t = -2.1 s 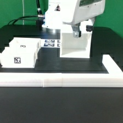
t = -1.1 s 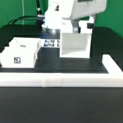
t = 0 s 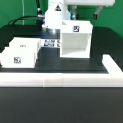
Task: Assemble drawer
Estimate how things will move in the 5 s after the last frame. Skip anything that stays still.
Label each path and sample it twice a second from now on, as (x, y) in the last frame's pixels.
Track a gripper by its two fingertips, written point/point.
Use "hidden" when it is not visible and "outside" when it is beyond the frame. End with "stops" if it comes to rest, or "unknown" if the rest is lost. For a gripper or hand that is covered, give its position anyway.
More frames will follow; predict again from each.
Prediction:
white drawer housing: (76, 39) (76, 39) (76, 39) (76, 39) (75, 39) (77, 46) (80, 53) (82, 52) (84, 51) (85, 51) (92, 51)
gripper: (77, 19)/(94, 19) (82, 24)/(99, 24) (82, 27)/(98, 27) (89, 27)/(90, 27) (89, 27)/(90, 27) (91, 32)/(92, 32) (96, 39)/(98, 39) (98, 38)/(99, 38) (102, 39)/(103, 39) (99, 39)/(100, 39) (101, 40)/(102, 40)

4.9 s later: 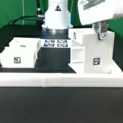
white drawer housing: (91, 51) (95, 52) (98, 53) (99, 54) stops
gripper: (100, 39)/(101, 39) (102, 45)/(102, 45) (106, 48)/(106, 48) (104, 47)/(109, 48) (103, 45)/(112, 47) (88, 31)/(105, 29) (82, 30)/(103, 27) (59, 28)/(83, 26) (47, 31)/(70, 29) (29, 36)/(50, 35) (26, 38)/(46, 37)

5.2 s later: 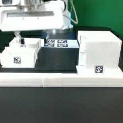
white drawer with knob: (19, 57) (19, 57) (19, 57) (21, 57) (23, 57) (25, 56) (29, 55) (39, 58) (43, 59) (47, 60) (54, 62)
gripper: (24, 43)/(44, 42) (23, 55)/(42, 55) (28, 58)/(46, 58) (36, 58)/(38, 58) (36, 58)/(37, 58) (39, 57)/(41, 57) (41, 55)/(42, 55) (45, 58)/(46, 57) (44, 58)/(45, 58) (46, 58)/(46, 57) (51, 58)/(52, 57)

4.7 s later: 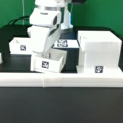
white drawer with knob: (49, 60) (55, 62) (55, 63) (55, 63) (55, 63) (57, 63) (56, 64) (51, 63) (54, 65) (57, 66) (61, 67)
gripper: (46, 58)/(46, 57) (52, 58)/(52, 58) (51, 59)/(52, 58) (51, 59)/(51, 58) (52, 59)/(52, 58) (54, 59)/(55, 59) (53, 60)/(53, 59) (48, 60)/(49, 59) (51, 62)/(51, 61) (52, 64)/(53, 63) (56, 64)/(56, 64)

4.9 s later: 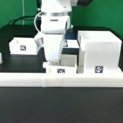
white drawer with knob: (61, 67) (61, 67) (62, 67) (62, 66) (65, 66) (67, 66) (67, 66) (70, 67) (72, 67) stops
gripper: (56, 64)/(56, 64) (56, 64)/(56, 63) (57, 63)/(57, 62) (58, 64)/(58, 64) (61, 64)/(61, 64) (62, 64)/(62, 64) (61, 64)/(61, 63) (63, 64)/(63, 63) (63, 64)/(63, 63) (64, 64)/(64, 64) (63, 65)/(63, 64)

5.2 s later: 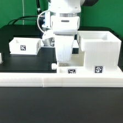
white drawer with knob: (71, 67) (71, 67) (71, 67) (72, 66) (74, 65) (74, 65) (74, 65) (74, 66) (75, 65) (74, 65) (74, 66)
gripper: (63, 66)/(63, 62) (61, 57)/(62, 49) (46, 55)/(48, 46) (39, 62)/(40, 53) (52, 69)/(52, 59) (51, 70)/(52, 59) (52, 70)/(53, 59) (51, 70)/(53, 59) (57, 68)/(58, 57) (52, 68)/(54, 56) (54, 68)/(54, 55)

